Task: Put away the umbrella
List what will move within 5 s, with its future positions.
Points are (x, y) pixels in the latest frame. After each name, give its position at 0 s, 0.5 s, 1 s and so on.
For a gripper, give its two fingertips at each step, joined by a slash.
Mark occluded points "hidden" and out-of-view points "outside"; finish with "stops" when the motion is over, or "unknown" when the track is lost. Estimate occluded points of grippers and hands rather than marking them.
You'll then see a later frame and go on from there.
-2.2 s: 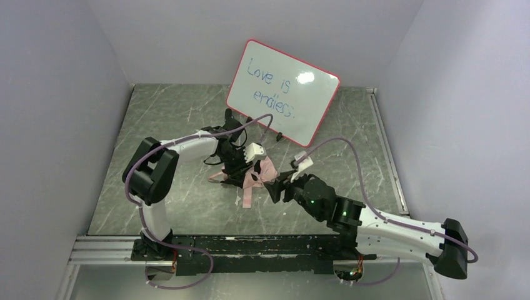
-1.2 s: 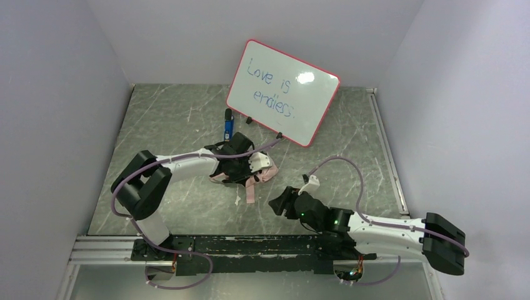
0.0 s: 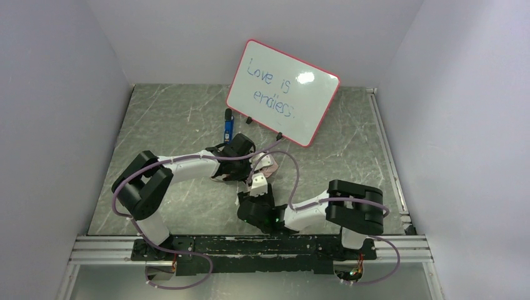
robot's right gripper: (244, 199)/(260, 194) (247, 192)/(257, 190) (253, 189)/(253, 189) (260, 193)/(260, 193) (264, 202)/(264, 202) (262, 213)/(266, 212) (288, 180)/(301, 179) (311, 142)/(329, 146) (278, 131)/(289, 120) (259, 164)/(258, 149) (264, 175)/(262, 160)

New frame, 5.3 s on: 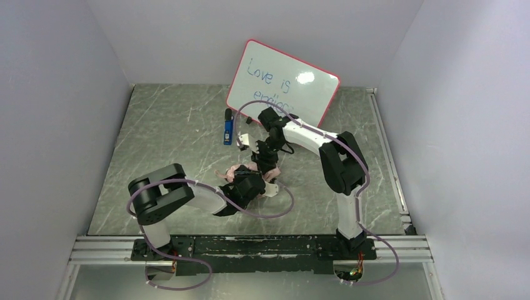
robot's left gripper: (244, 167)/(245, 174) (234, 154)/(243, 175) (204, 134)/(222, 150) (228, 139)/(238, 156) (244, 155)/(247, 171) (244, 165)/(247, 181) (245, 173)/(246, 185) (247, 175)/(248, 185) (248, 176)/(249, 184) (257, 179)/(258, 187) (252, 176)/(253, 183)
robot's right gripper: (262, 172)/(261, 166) (260, 174)/(259, 168) (260, 175)/(260, 168) (261, 177)/(260, 169) (261, 177)/(260, 169) (261, 177)/(260, 169) (261, 177)/(261, 169) (264, 177)/(264, 169) (265, 179)/(265, 169) (275, 192)/(280, 176) (273, 176)/(284, 162)

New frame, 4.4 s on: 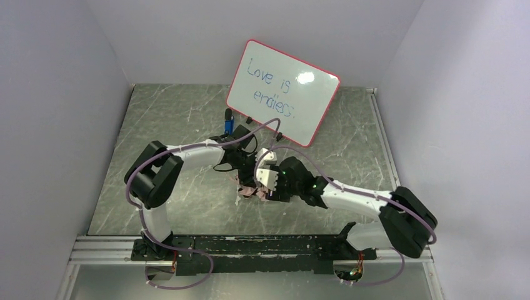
robot's right gripper: (274, 191)/(277, 175) (272, 177)/(283, 162) (280, 167)/(294, 163) (280, 182)/(288, 188) (271, 189)/(277, 197) (270, 184)/(274, 191) (270, 180)/(272, 185) (270, 179)/(273, 183) (268, 178)/(271, 181) stops

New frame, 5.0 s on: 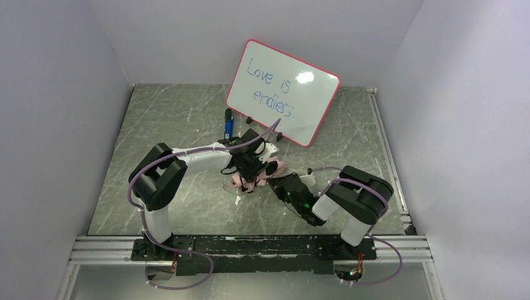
robot's left gripper: (249, 174)/(254, 181) (249, 174)/(254, 181) (249, 174)/(254, 180) (249, 174)/(255, 181) (249, 175)/(254, 181) (250, 175)/(255, 182) (249, 173)/(254, 180) (248, 172)/(253, 178) (248, 172)/(253, 178) (255, 183)/(259, 189) (256, 187)/(260, 193)
robot's right gripper: (268, 179)/(269, 181) (271, 180)/(271, 180) (273, 182)/(273, 182) (271, 183)/(271, 183) (265, 175)/(265, 175) (262, 168)/(262, 168) (260, 165)/(260, 165) (260, 160)/(261, 162) (259, 160)/(260, 162) (266, 163)/(267, 165) (283, 168)/(285, 169)

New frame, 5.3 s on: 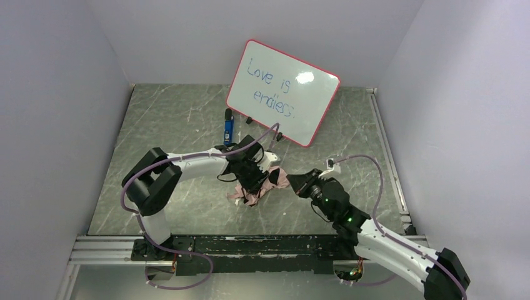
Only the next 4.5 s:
robot's left gripper: (255, 188)/(259, 194) (257, 191)/(260, 197) (258, 192)/(261, 198) (257, 192)/(261, 198) (257, 192)/(261, 198) (254, 186)/(258, 193) (255, 164)/(264, 178) (206, 138)/(229, 147) (162, 156)/(189, 157) (164, 160)/(192, 161)
robot's right gripper: (288, 175)/(289, 175) (276, 182)/(276, 182) (266, 178)/(266, 178) (262, 178)/(262, 178) (264, 174)/(264, 175) (293, 178)/(297, 180) (295, 175)/(311, 180) (299, 165)/(323, 168) (315, 159)/(340, 161) (317, 159)/(343, 161)

